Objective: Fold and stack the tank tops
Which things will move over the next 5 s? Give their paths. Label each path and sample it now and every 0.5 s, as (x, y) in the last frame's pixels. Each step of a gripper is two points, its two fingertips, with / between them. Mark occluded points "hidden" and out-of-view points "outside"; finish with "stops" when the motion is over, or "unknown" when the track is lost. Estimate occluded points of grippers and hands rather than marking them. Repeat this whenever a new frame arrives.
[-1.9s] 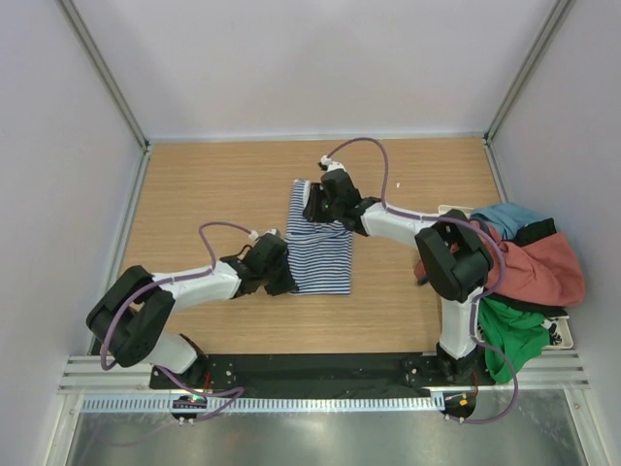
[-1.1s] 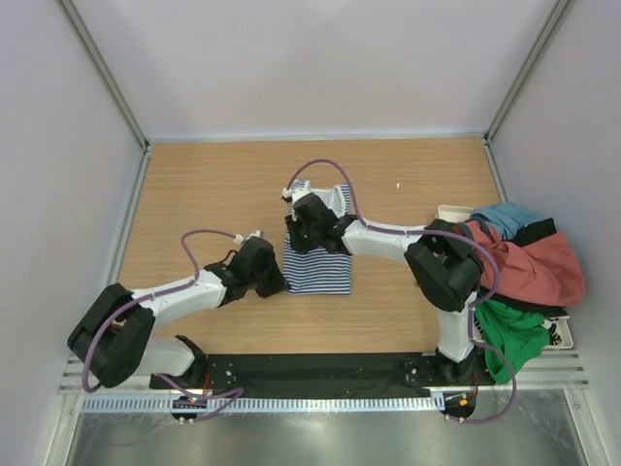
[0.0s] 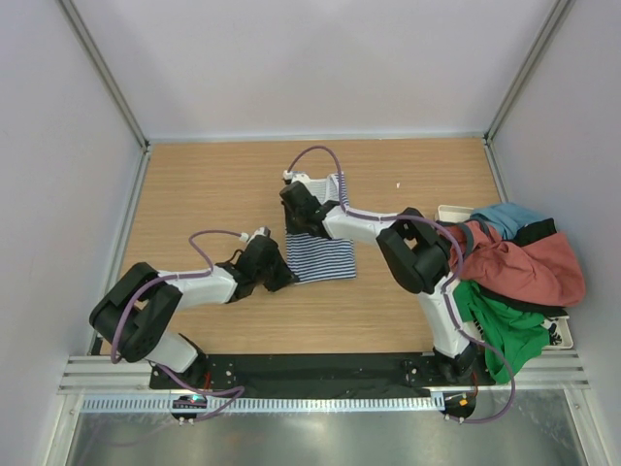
blue and white striped tank top: (319, 231) (319, 231) (319, 231) (316, 230) (313, 230) (312, 235) (312, 236) (314, 239) (321, 248) stops
robot's left gripper: (298, 280)/(298, 280) (298, 280)/(298, 280) (298, 280)/(298, 280) (299, 281)/(299, 281) (299, 281)/(299, 281) (291, 285)/(292, 284) (268, 257)/(283, 253) (264, 238)/(278, 239) (279, 233)/(293, 239) (287, 247)/(300, 255) (290, 245)/(292, 246)
robot's right gripper: (292, 226)/(292, 226) (307, 221)/(315, 221) (299, 239)/(314, 240) (286, 227)/(300, 233) (300, 210)/(305, 214) (307, 210)/(316, 213) (322, 264)/(332, 264) (328, 269)/(336, 268) (337, 277)/(344, 275) (343, 280)/(350, 278) (342, 281)/(349, 279)

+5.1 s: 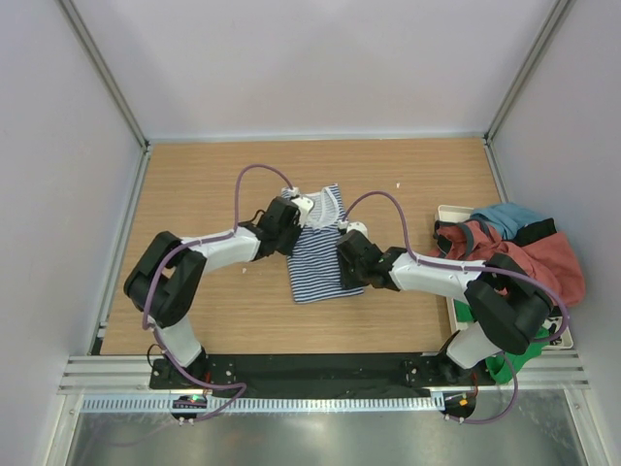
blue and white striped tank top: (319, 246) (319, 242) (319, 240) (319, 240) (319, 240) (320, 240) (321, 241) (322, 243) (320, 251) (320, 259) (319, 260)
robot's left gripper: (291, 243)/(292, 244) (282, 233)/(289, 237) (254, 211)/(284, 218) (229, 232)/(260, 225) (262, 274)/(285, 269) (272, 288)/(289, 284) (280, 288)/(290, 286) (286, 289)/(286, 289) (284, 296)/(284, 296) (289, 312)/(289, 312) (285, 314)/(285, 314)
robot's right gripper: (342, 281)/(349, 280) (342, 281)/(347, 280) (337, 278)/(343, 277) (331, 281)/(340, 280) (338, 280)/(350, 279) (345, 289)/(352, 289) (349, 292)/(349, 292) (352, 292)/(352, 292) (356, 296)/(356, 296) (355, 304)/(366, 303) (319, 334)/(332, 314)

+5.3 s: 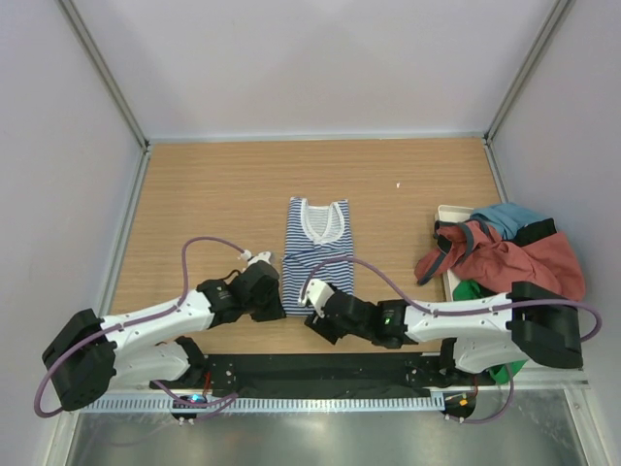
blue and white striped tank top: (318, 260) (318, 262) (317, 263) (316, 263) (320, 261) (326, 256) (320, 260) (295, 277) stops
robot's left gripper: (285, 314)/(285, 314) (287, 315)/(287, 315) (280, 304)/(288, 303) (292, 276)/(295, 276) (314, 263)/(315, 262) (322, 264)/(324, 264) (317, 269)/(319, 269) (282, 291)/(286, 290) (275, 275)/(281, 273) (273, 291)/(276, 290) (286, 296)/(288, 296)
robot's right gripper: (317, 325)/(328, 305) (317, 319)/(320, 312) (315, 315)/(315, 315) (317, 317)/(317, 317) (318, 317)/(318, 317) (313, 300)/(313, 300) (314, 280)/(314, 280) (302, 303)/(302, 303) (300, 309)/(300, 309) (295, 302)/(295, 302) (287, 292)/(287, 292)

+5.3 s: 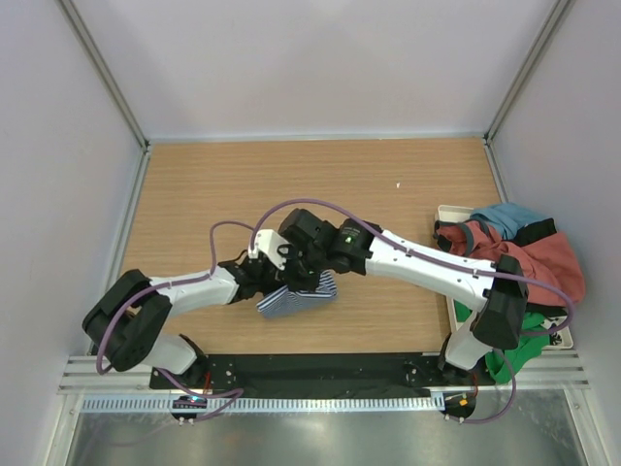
blue and white striped tank top: (294, 282) (296, 281) (296, 277) (295, 268) (294, 260) (295, 251) (298, 240) (302, 230) stops
robot's left gripper: (297, 301)/(299, 300) (294, 297)/(299, 297) (270, 268)/(283, 263) (249, 276)/(260, 266) (242, 275)/(249, 269) (243, 278)/(247, 274) (248, 276)/(252, 273) (251, 277)/(255, 275) (251, 268)/(256, 265) (252, 236)/(267, 227) (259, 228)/(272, 221)
robot's right gripper: (291, 287)/(291, 287) (295, 284)/(295, 284) (297, 279)/(297, 279) (294, 255)/(294, 255) (295, 241)/(295, 241) (301, 223)/(301, 223) (305, 213)/(305, 213) (310, 208)/(310, 208) (306, 210)/(315, 197) (314, 196)/(340, 193) (325, 209)/(344, 216)

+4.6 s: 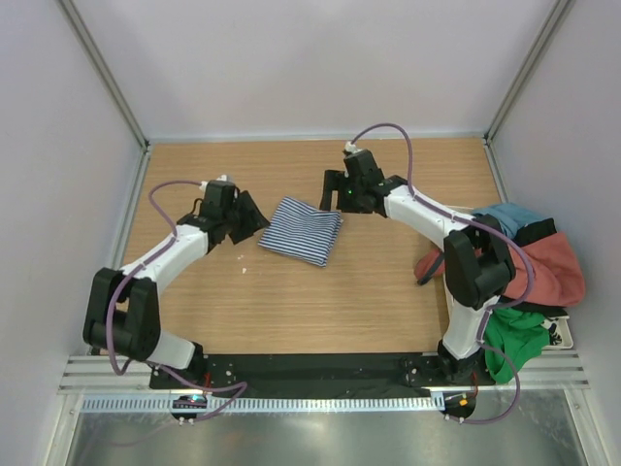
blue and white striped tank top: (301, 232) (302, 232) (304, 232) (308, 238) (308, 238) (309, 238) (310, 238) (313, 237) (317, 238) (322, 239) (323, 239)
robot's left gripper: (254, 232)/(269, 223) (260, 231)/(272, 223) (262, 243)/(271, 238) (260, 261)/(270, 256) (266, 249)/(276, 244) (283, 245)/(291, 241) (284, 262)/(291, 259) (282, 251)/(290, 248) (295, 247)/(301, 244) (285, 243)/(299, 237) (285, 235)/(295, 231)
robot's right gripper: (321, 207)/(348, 208) (326, 211)/(340, 217) (337, 222)/(338, 223) (323, 220)/(333, 220) (333, 225)/(348, 223) (314, 245)/(314, 245) (322, 264)/(322, 264) (321, 250)/(323, 251) (317, 246)/(317, 247) (322, 237)/(328, 240) (346, 224)/(357, 225)

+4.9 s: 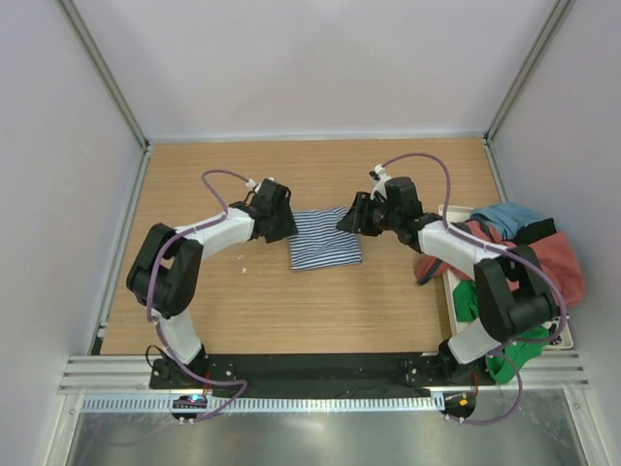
blue and white striped tank top: (323, 239) (306, 234) (248, 225) (195, 223) stops
red tank top with dark trim: (514, 264) (514, 264) (514, 264) (514, 264) (514, 264) (514, 264) (493, 235) (319, 167) (330, 245) (331, 251) (331, 251)
robot's left gripper: (283, 237)/(295, 232) (288, 233)/(289, 232) (207, 230)/(208, 228) (163, 245)/(174, 213) (245, 233)/(272, 217) (266, 248)/(296, 244) (264, 245)/(294, 243) (252, 242)/(283, 238) (227, 241)/(260, 232) (226, 246)/(258, 238) (218, 249)/(249, 238)
robot's right gripper: (338, 226)/(347, 227) (358, 219)/(383, 220) (370, 224)/(399, 227) (378, 223)/(408, 228) (426, 211)/(459, 227) (463, 222)/(491, 243) (448, 183)/(449, 183) (392, 90)/(393, 90) (361, 212)/(396, 209) (361, 251)/(385, 251) (342, 243)/(354, 244)

